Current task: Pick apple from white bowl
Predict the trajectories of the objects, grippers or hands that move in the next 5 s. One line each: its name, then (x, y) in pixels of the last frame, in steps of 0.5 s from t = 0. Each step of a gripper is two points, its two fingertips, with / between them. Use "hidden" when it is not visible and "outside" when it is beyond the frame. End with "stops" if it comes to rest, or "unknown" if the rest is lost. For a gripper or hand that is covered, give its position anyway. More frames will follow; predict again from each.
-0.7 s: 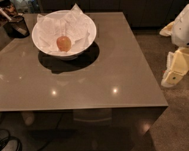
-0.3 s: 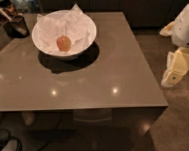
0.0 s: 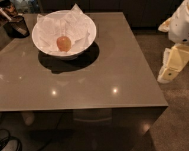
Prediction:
robot gripper with yellow fingers: (162, 81)/(159, 29) (147, 65)/(147, 19) (133, 57)/(136, 14) (119, 50)/(120, 9) (112, 46)/(113, 6) (97, 36)/(101, 1) (87, 32)/(91, 0) (78, 30)/(83, 1) (70, 27)/(75, 1) (66, 30)/(72, 3) (65, 33)/(70, 6)

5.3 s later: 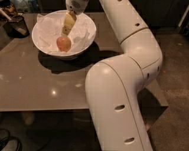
red-yellow apple: (64, 44) (64, 44) (64, 44) (64, 44) (64, 44) (64, 44) (64, 44) (64, 44) (64, 44) (63, 43) (62, 38)
robot gripper with yellow fingers: (64, 35)/(70, 8) (64, 37)/(70, 12) (64, 40)/(70, 15) (63, 42)/(69, 18) (61, 44)/(68, 21) (61, 45)/(67, 24) (60, 47)/(67, 28) (61, 48)/(67, 35) (61, 49)/(66, 38) (61, 48)/(65, 37) (59, 44)/(64, 33)

